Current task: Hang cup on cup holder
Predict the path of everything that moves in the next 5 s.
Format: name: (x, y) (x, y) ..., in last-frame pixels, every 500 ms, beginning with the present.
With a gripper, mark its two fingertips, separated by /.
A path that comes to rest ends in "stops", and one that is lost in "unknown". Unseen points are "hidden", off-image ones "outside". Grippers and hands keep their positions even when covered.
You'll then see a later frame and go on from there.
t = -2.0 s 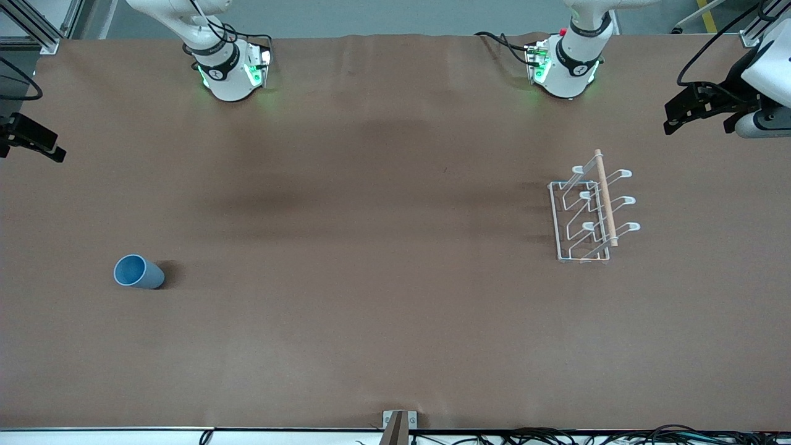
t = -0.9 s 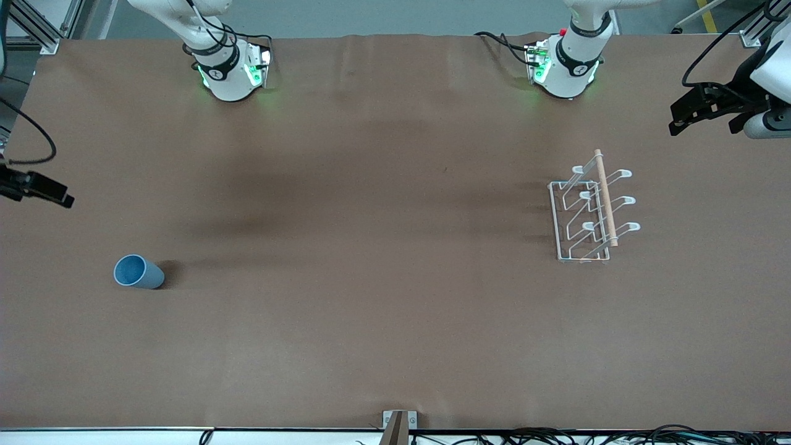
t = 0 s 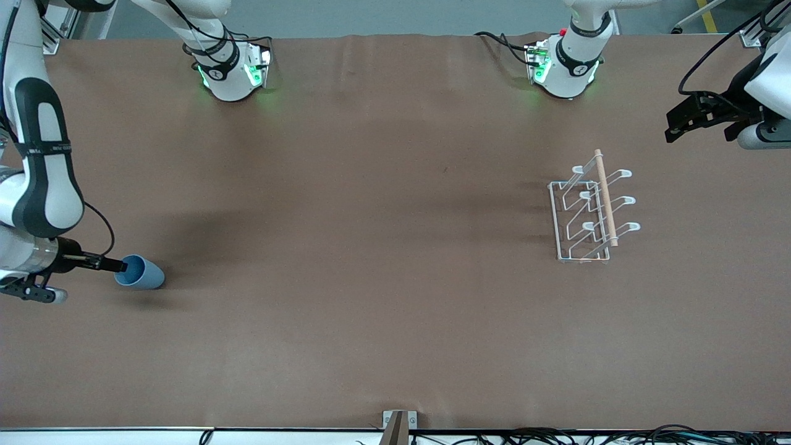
blue cup: (138, 272) (139, 272) (143, 268) (166, 261) (230, 238) (296, 221) (345, 211) (359, 201) (366, 196) stops
robot's left gripper: (669, 138)/(724, 136) (671, 139)/(726, 137) (672, 139)/(726, 137) (672, 139)/(726, 137) (636, 135)/(689, 138) (509, 130)/(557, 148) (420, 137)/(461, 165) (373, 166)/(409, 195) (361, 182)/(390, 211) stops
robot's right gripper: (94, 260)/(124, 267) (109, 261)/(136, 266) (127, 263)/(130, 264) (142, 260)/(144, 260) (215, 233)/(216, 233) (292, 214)/(292, 214) (337, 207)/(336, 207) (355, 196)/(355, 196) (360, 194)/(360, 194) stops

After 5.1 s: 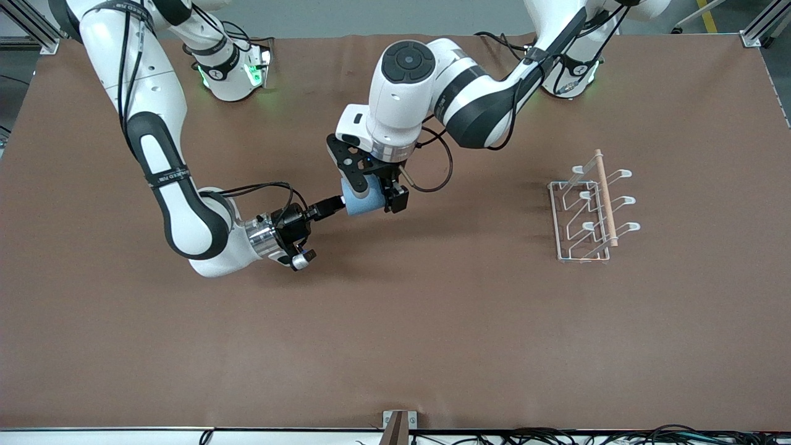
blue cup: (367, 195) (367, 192) (381, 192) (435, 199) (528, 207) (586, 198) (591, 200) (594, 204) (588, 220) (578, 237) (577, 236)
robot's left gripper: (367, 177)/(387, 210) (369, 177)/(386, 206) (374, 178)/(387, 204) (444, 189)/(457, 216) (539, 189)/(550, 219) (597, 182)/(608, 211) (607, 187)/(618, 214) (607, 191)/(618, 215) (608, 198)/(619, 220) (602, 200)/(621, 225) (588, 208)/(626, 225)
robot's right gripper: (361, 192)/(361, 192) (361, 189)/(361, 189) (361, 190)/(360, 189) (337, 206)/(339, 202) (236, 230)/(254, 221) (105, 226)/(139, 217) (11, 194)/(58, 190) outside/(12, 166) outside/(26, 160) outside/(48, 154) (1, 150)/(52, 156)

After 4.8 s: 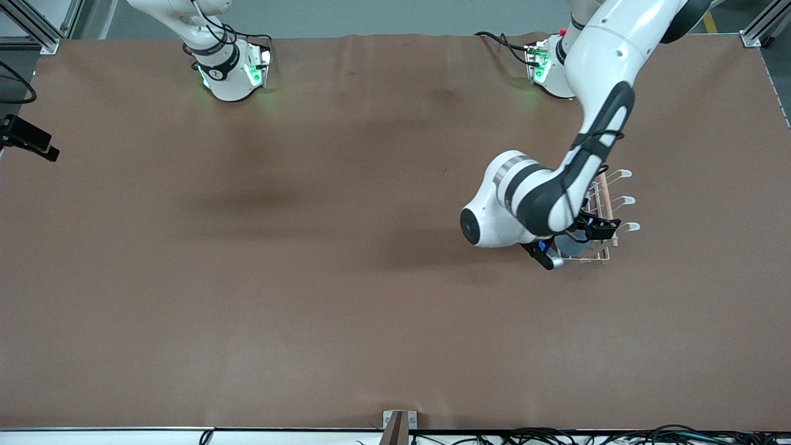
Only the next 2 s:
robot's left gripper: (589, 202)/(619, 222) (595, 224)/(643, 238) (634, 206)/(693, 214) (674, 174)/(733, 177) (682, 135)/(738, 135)

